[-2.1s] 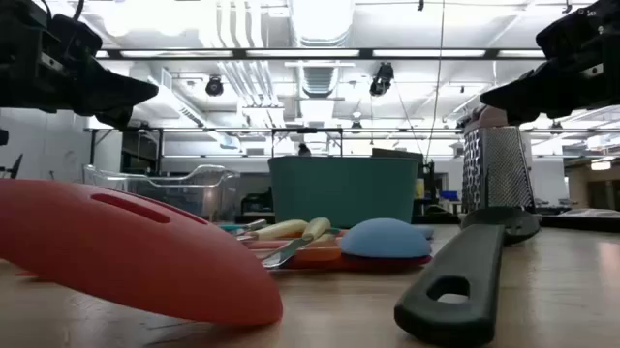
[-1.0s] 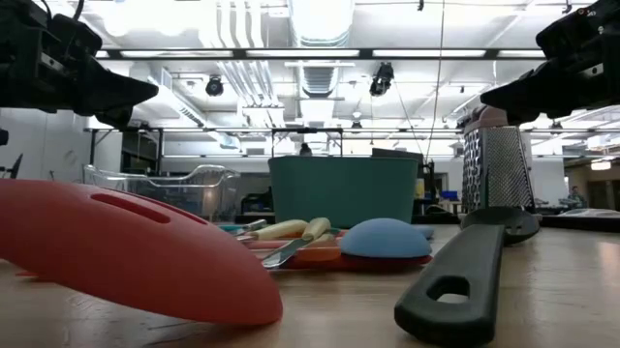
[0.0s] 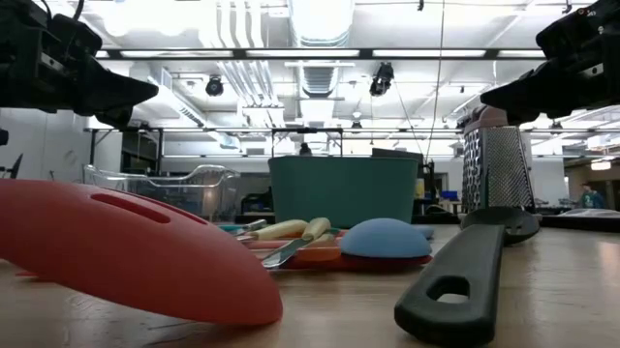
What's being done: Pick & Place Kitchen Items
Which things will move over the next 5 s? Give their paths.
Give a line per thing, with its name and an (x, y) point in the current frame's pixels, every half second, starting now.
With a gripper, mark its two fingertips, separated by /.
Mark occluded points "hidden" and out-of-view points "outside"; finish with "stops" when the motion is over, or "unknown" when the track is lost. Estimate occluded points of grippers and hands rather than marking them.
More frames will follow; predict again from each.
robot's right gripper: (480, 100)/(480, 101) (480, 100)/(480, 100) (480, 100)/(480, 100) (480, 100)/(480, 100) (480, 100)/(480, 100) (478, 100)/(478, 100) (488, 30)/(487, 31) outside (434, 38)/(433, 39) (457, 96)/(441, 109) (510, 207)/(465, 212)

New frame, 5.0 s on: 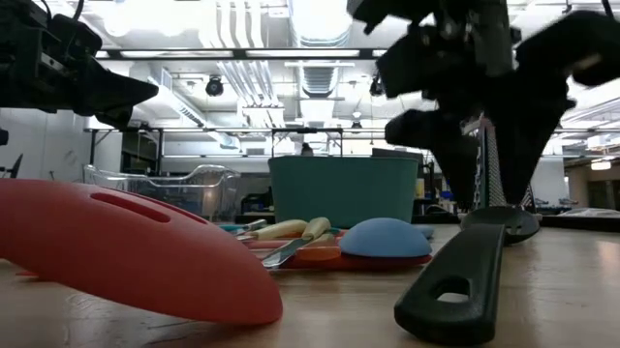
black slotted spoon: (468, 269) (454, 253) (431, 216) (423, 150) (368, 102) (344, 205) (332, 216) (332, 218) (336, 218) (337, 211) (333, 162)
blue silicone spoon: (387, 239) (383, 238) (373, 235) stops
cream-handled metal fork: (300, 242) (297, 240) (289, 237) stops
robot's right gripper: (510, 207)/(465, 212) (514, 260)/(478, 257) (499, 240)/(482, 240) (479, 180)/(465, 182) (384, 122)/(380, 120) (328, 97)/(329, 97) (316, 123)/(317, 124) (318, 200)/(320, 198) (329, 229)/(330, 223) (328, 229)/(327, 227) (327, 168)/(327, 167)

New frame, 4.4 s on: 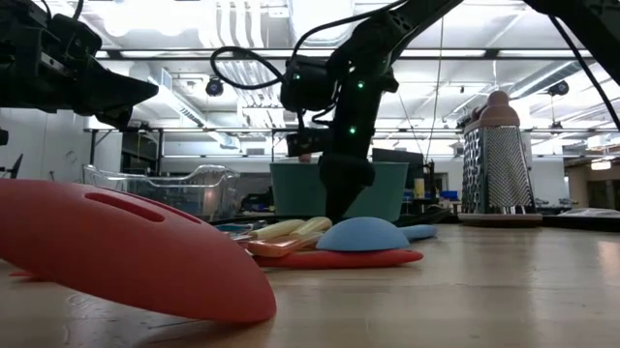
black slotted spoon: (337, 217) (333, 168) (330, 119) (330, 127) (326, 150) (324, 153) hidden hidden hidden hidden hidden
green plastic bin: (338, 194) (338, 194) (338, 194) (341, 194) (346, 193) stops
robot's right gripper: (328, 229)/(328, 226) (330, 187)/(330, 185) (312, 96)/(314, 95) (319, 136)/(323, 135) (321, 157)/(324, 156) (331, 165)/(336, 164) (331, 165)/(334, 165) (313, 132)/(316, 131) (364, 139)/(350, 138) (399, 195)/(381, 192) (418, 232)/(391, 225)

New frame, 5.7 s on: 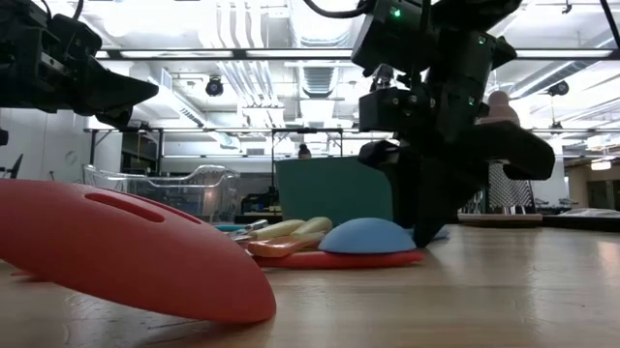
blue silicone spoon: (378, 236) (365, 224) (367, 217) (370, 177) (372, 157) (374, 144) (375, 141) (374, 141) (375, 113) (375, 84) (370, 95)
cream-handled metal fork: (289, 237) (259, 236) (249, 237) (243, 235) stops
robot's right gripper: (413, 254)/(399, 248) (380, 226)/(376, 224) (390, 224)/(385, 223) (390, 185)/(386, 185) (387, 150)/(383, 150) (385, 148)/(382, 148) (385, 148)/(382, 148) (382, 147)/(379, 147) (380, 120)/(377, 119) (378, 82)/(378, 82) (358, 93)/(360, 93)

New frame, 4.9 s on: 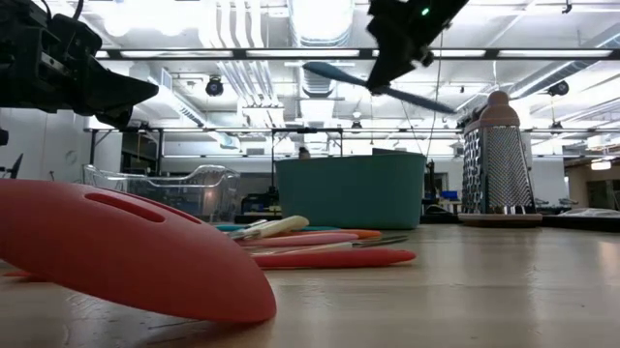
blue silicone spoon: (374, 87) (355, 125) (342, 152) hidden hidden hidden hidden hidden hidden hidden hidden
red slotted spoon: (126, 249) (126, 249) (126, 249) (126, 249) (126, 249) (126, 249) (126, 249) (128, 242) (142, 194) (166, 114) (182, 50)
robot's right gripper: (367, 90)/(369, 90) (340, 122)/(343, 122) (338, 152)/(343, 151) (313, 108)/(320, 112) (229, 1)/(240, 24) (107, 19)/(144, 58) outside/(11, 98) outside outside (91, 107)/(107, 111) (198, 36)/(205, 41)

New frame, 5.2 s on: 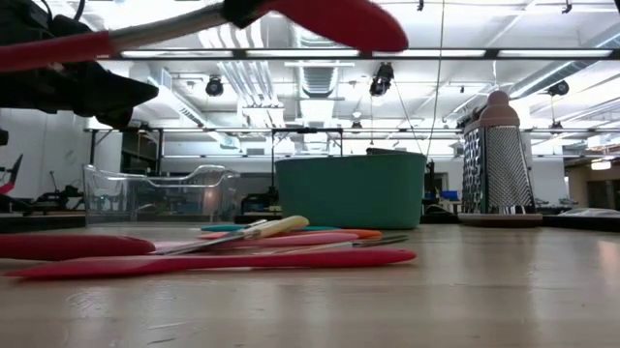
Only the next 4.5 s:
red slotted spoon: (189, 24) (248, 15) (296, 35) (301, 40) (320, 31) (332, 69) (342, 119) (345, 150) (344, 164) (344, 166)
robot's right gripper: (230, 20)/(235, 23) (280, 8)/(283, 9) (305, 39)/(308, 36) (315, 46)/(318, 43) (334, 35)/(337, 35) (345, 72)/(350, 72) (349, 118)/(353, 117) (346, 150)/(350, 148) (344, 161)/(348, 159) (319, 124)/(324, 124)

